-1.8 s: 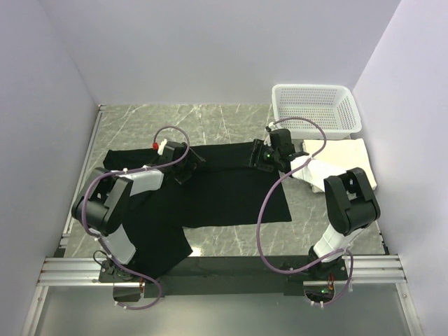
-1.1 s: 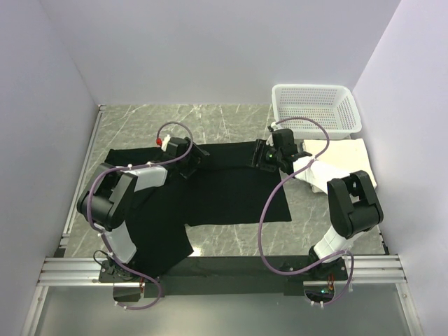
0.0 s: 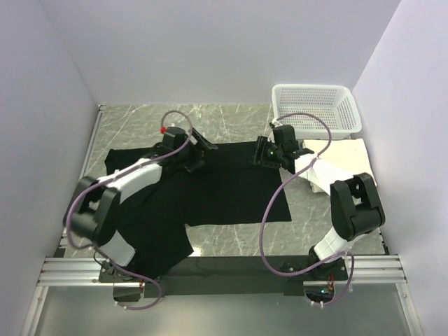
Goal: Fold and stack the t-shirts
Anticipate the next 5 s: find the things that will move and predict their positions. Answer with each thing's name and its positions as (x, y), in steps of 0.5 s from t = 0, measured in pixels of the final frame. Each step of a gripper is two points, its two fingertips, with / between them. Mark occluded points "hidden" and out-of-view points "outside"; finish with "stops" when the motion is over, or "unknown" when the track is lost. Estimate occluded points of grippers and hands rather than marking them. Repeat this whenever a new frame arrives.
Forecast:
robot's left gripper: (203, 161)/(215, 147) (146, 163)/(160, 152) (144, 170)/(155, 165) (147, 172)/(152, 170) (153, 171)/(153, 171) (170, 188)/(171, 188) (171, 195)/(183, 188) (135, 181)/(146, 170) (118, 189)/(126, 179) (122, 163)/(131, 153) (118, 167)/(125, 158)
robot's right gripper: (248, 160)/(259, 162) (232, 164)/(242, 164) (233, 173)/(243, 172) (233, 174)/(243, 173) (233, 174)/(243, 173) (233, 174)/(243, 173) (235, 174)/(245, 173) (261, 161)/(271, 165) (264, 164)/(274, 168) (256, 153)/(265, 158) (254, 154)/(263, 160)

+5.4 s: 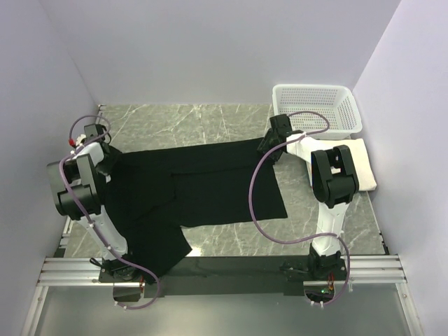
black t-shirt: (184, 196) (184, 196) (185, 192) (187, 184) (188, 178) stops
robot's left gripper: (111, 173)/(118, 161) (114, 163)/(127, 148) (137, 181)/(153, 169) (142, 172)/(157, 161) (150, 149)/(164, 138) (115, 164)/(129, 146) (108, 199)/(120, 185) (110, 200)/(119, 189) (114, 194)/(115, 194) stops
robot's right gripper: (259, 152)/(267, 158) (248, 154)/(258, 157) (236, 161)/(247, 162) (238, 157)/(249, 158) (246, 138)/(256, 140) (253, 153)/(265, 155) (263, 190)/(275, 192) (262, 190)/(274, 192) (269, 201)/(281, 203) (272, 209)/(283, 211) (272, 210)/(280, 212)

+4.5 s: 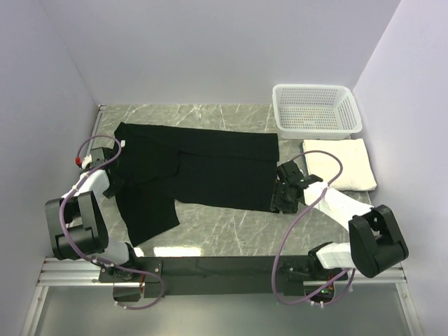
black t-shirt: (188, 176) (188, 176) (187, 179) (186, 176) (186, 172) (186, 166) (186, 164) stops
robot's left gripper: (115, 194)/(115, 194) (115, 194)/(115, 194) (110, 195)/(110, 195) (107, 189)/(107, 189) (106, 169)/(106, 169) (113, 159)/(113, 159) (116, 155)/(116, 155) (117, 152)/(117, 152) (119, 154)/(120, 152) (113, 167)/(127, 148) (124, 207)/(139, 191)
robot's right gripper: (272, 209)/(282, 212) (272, 210)/(279, 212) (277, 213)/(277, 213) (280, 200)/(280, 200) (279, 190)/(279, 190) (279, 184)/(279, 184) (279, 178)/(279, 178) (279, 173)/(279, 173) (278, 175)/(279, 176) (267, 160)/(278, 163) (255, 182)/(265, 182)

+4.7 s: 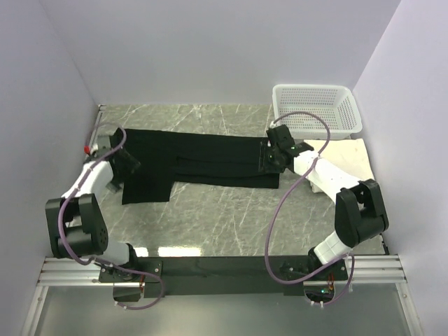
robot's left gripper: (122, 188)/(136, 171) (124, 206)/(138, 193) (132, 194)/(132, 194) (134, 160)/(134, 160) (144, 145)/(144, 145) (148, 131)/(148, 131) (147, 133)/(147, 133) (142, 144)/(143, 143) (128, 160)/(142, 145) (129, 161)/(137, 153) (122, 173)/(126, 168)
robot's right gripper: (259, 169)/(269, 170) (251, 185)/(260, 185) (250, 188)/(260, 188) (252, 187)/(261, 187) (249, 179)/(259, 179) (249, 180)/(257, 180) (248, 176)/(256, 176) (247, 174)/(255, 175) (250, 176)/(258, 177) (248, 176)/(256, 177) (253, 179)/(261, 181)

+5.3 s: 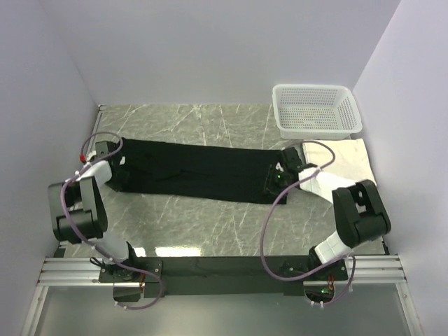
black t-shirt: (196, 171) (198, 177) stops
robot's left gripper: (122, 189)/(125, 184) (114, 201)/(127, 185) (148, 183)/(158, 172) (156, 190)/(165, 181) (165, 184)/(166, 183) (174, 168)/(175, 167) (187, 166)/(189, 165) (170, 162)/(182, 155) (168, 166)/(176, 158) (172, 161)/(173, 160) (172, 152)/(173, 151)
robot's right gripper: (261, 194)/(269, 197) (276, 200)/(285, 203) (258, 189)/(267, 189) (258, 193)/(267, 193) (258, 192)/(267, 193) (259, 193)/(268, 194) (259, 195)/(268, 196) (259, 191)/(268, 191) stops

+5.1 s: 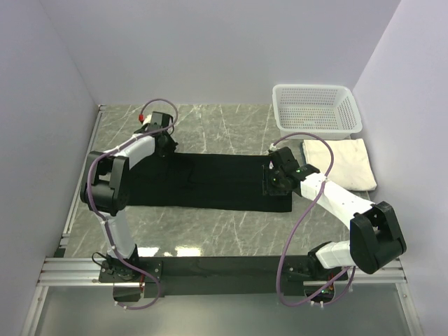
robot's left gripper: (173, 151)/(173, 150) (180, 152)/(181, 151) (173, 156)/(174, 155) (166, 167)/(166, 166) (142, 179)/(153, 163) (145, 171)/(157, 159) (147, 173)/(159, 163) (148, 171)/(159, 161) (151, 165)/(159, 158) (154, 170)/(161, 163) (153, 169)/(159, 163)
robot's right gripper: (261, 192)/(270, 192) (261, 193)/(270, 192) (261, 193)/(269, 193) (259, 193)/(268, 193) (246, 187)/(254, 187) (211, 164)/(218, 168) (193, 161)/(199, 168) (188, 163)/(193, 169) (186, 163)/(191, 169) (186, 167)/(191, 172) (189, 172)/(189, 172)

